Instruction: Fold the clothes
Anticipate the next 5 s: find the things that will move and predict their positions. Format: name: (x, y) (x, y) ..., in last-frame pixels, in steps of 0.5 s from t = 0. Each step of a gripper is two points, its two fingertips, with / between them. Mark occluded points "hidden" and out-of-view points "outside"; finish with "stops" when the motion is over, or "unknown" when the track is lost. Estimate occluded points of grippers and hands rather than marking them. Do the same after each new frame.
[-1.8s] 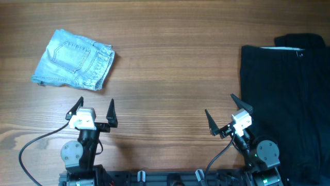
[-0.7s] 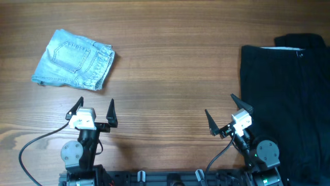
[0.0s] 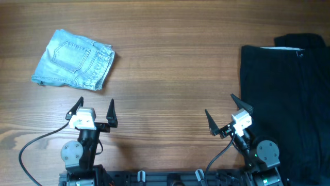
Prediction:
black shorts: (292, 111) (292, 111) (292, 111) (292, 111) (292, 111) (292, 111) (293, 110) (251, 105) (223, 105) (214, 106) (214, 106)
robot's left gripper: (83, 97)/(112, 99) (88, 91)/(117, 99) (80, 56)/(107, 56) (98, 65)/(126, 66) (104, 62)/(131, 63) (108, 65)/(133, 65) (109, 65)/(134, 65) (74, 60)/(102, 55) (74, 60)/(103, 55) (148, 50)/(168, 54) (167, 60)/(182, 63)
robot's right gripper: (206, 110)/(231, 95) (209, 108)/(234, 92) (193, 69)/(217, 63) (224, 43)/(247, 52) (230, 52)/(252, 58) (240, 59)/(249, 61) (252, 56)/(252, 56) (178, 51)/(178, 50) (151, 66)/(176, 55) (207, 53)/(232, 58) (202, 60)/(225, 65)

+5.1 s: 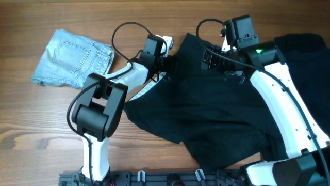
black shorts: (214, 106) (207, 103) (156, 70) (155, 70) (163, 67) (166, 66) stops
folded light blue denim shorts: (74, 61) (74, 61) (54, 63) stops
robot's left gripper: (168, 60)/(181, 62) (174, 62)/(174, 62) (97, 43)/(105, 39) (83, 55)/(95, 50) (94, 96)/(106, 91) (105, 106)/(111, 103) (103, 106)/(110, 103) (102, 106)/(111, 102) (101, 105)/(112, 100) stops
robot's right gripper: (202, 60)/(225, 65) (203, 60)/(225, 65) (205, 61)/(229, 66) (216, 73)/(227, 76) (227, 68)/(228, 68) (226, 69)/(235, 73) (212, 117)/(221, 119) (220, 104)/(231, 109) (217, 116)/(225, 120) (218, 104)/(223, 107) (219, 113)/(227, 120)

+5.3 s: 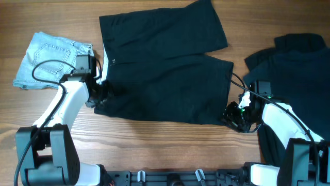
black shorts: (166, 66) (166, 66) (166, 67) (166, 67) (166, 66) (166, 65) (162, 68) (167, 79) (165, 83) stops
robot's left gripper: (101, 100)/(114, 95) (100, 94)/(113, 88) (99, 96)/(113, 90) (99, 96)/(113, 90) (87, 116)/(101, 107) (98, 115)/(105, 108) (99, 119)/(99, 119) (81, 122)/(81, 122) (78, 106)/(78, 106) (84, 92)/(84, 91) (80, 97)/(87, 92)
robot's right gripper: (219, 118)/(226, 124) (220, 115)/(222, 117) (216, 124)/(227, 133) (217, 122)/(220, 125) (225, 111)/(225, 111) (225, 109)/(225, 110) (229, 105)/(229, 105) (250, 71)/(250, 71) (237, 53)/(237, 53) (216, 36)/(216, 36) (210, 46)/(223, 49)

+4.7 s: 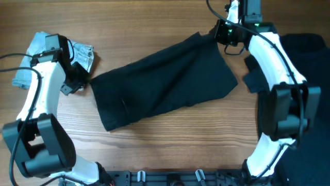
black shorts: (163, 82) (163, 82) (163, 83) (163, 83) (163, 83) (166, 80) (162, 81) (161, 83) (162, 85) (163, 87) (153, 84)
robot's left gripper: (79, 87)/(83, 83) (97, 87)/(101, 84) (104, 91)/(106, 90) (95, 94)/(98, 92) (102, 98)/(110, 94) (108, 108)/(117, 103) (108, 102)/(116, 98) (109, 76)/(113, 74) (99, 74)/(101, 73) (123, 78)/(126, 78) (107, 74)/(109, 73)
robot's right gripper: (209, 33)/(213, 34) (222, 66)/(235, 71) (231, 84)/(232, 85) (229, 53)/(239, 57) (192, 46)/(205, 48) (197, 29)/(198, 29) (226, 48)/(244, 56) (215, 75)/(223, 79) (222, 88)/(223, 88) (227, 78)/(238, 85) (225, 88)/(230, 91)

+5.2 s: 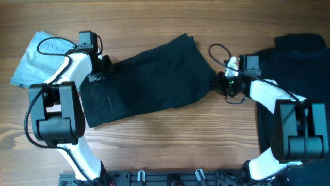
black shorts: (148, 83) (147, 83) (147, 83) (149, 85) (151, 88) (151, 92) (157, 94) (171, 87) (184, 84) (181, 87) (164, 88)
robot's left gripper: (108, 74)/(110, 73) (108, 75)/(110, 74) (108, 75)/(111, 74) (108, 76)/(113, 74) (103, 76)/(113, 72) (110, 117)/(118, 112) (110, 97)/(117, 93) (113, 93)/(121, 88) (123, 110)/(125, 109) (109, 100)/(127, 88) (126, 99)/(138, 93)
robot's right gripper: (208, 84)/(210, 85) (203, 79)/(211, 82) (207, 78)/(214, 82) (221, 88)/(221, 88) (223, 76)/(231, 78) (222, 104)/(223, 104) (195, 65)/(197, 66) (214, 52)/(216, 54) (212, 103)/(215, 105) (217, 86)/(226, 89) (214, 92)/(219, 94)

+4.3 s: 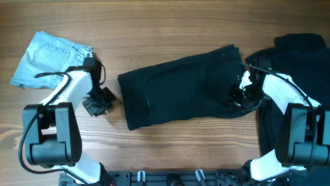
black shorts: (188, 87) (170, 88) (153, 89) (143, 86) (161, 84) (170, 85) (173, 86) (175, 86) stops
robot's left gripper: (107, 114)/(110, 112) (118, 104)/(137, 95) (140, 95)/(140, 95) (102, 66)/(103, 66) (138, 59)/(138, 59) (166, 70)/(166, 70) (179, 71)/(179, 70) (191, 73)/(212, 70) (143, 75)/(143, 75) (137, 102)/(139, 101) (147, 77)/(149, 77)
robot's right gripper: (223, 103)/(229, 106) (217, 93)/(222, 95) (216, 92)/(220, 94) (217, 85)/(222, 87) (204, 95)/(207, 95) (200, 104)/(202, 104) (198, 103)/(203, 104) (234, 68)/(244, 74) (194, 91)/(198, 91) (192, 110)/(195, 110) (201, 67)/(207, 68)

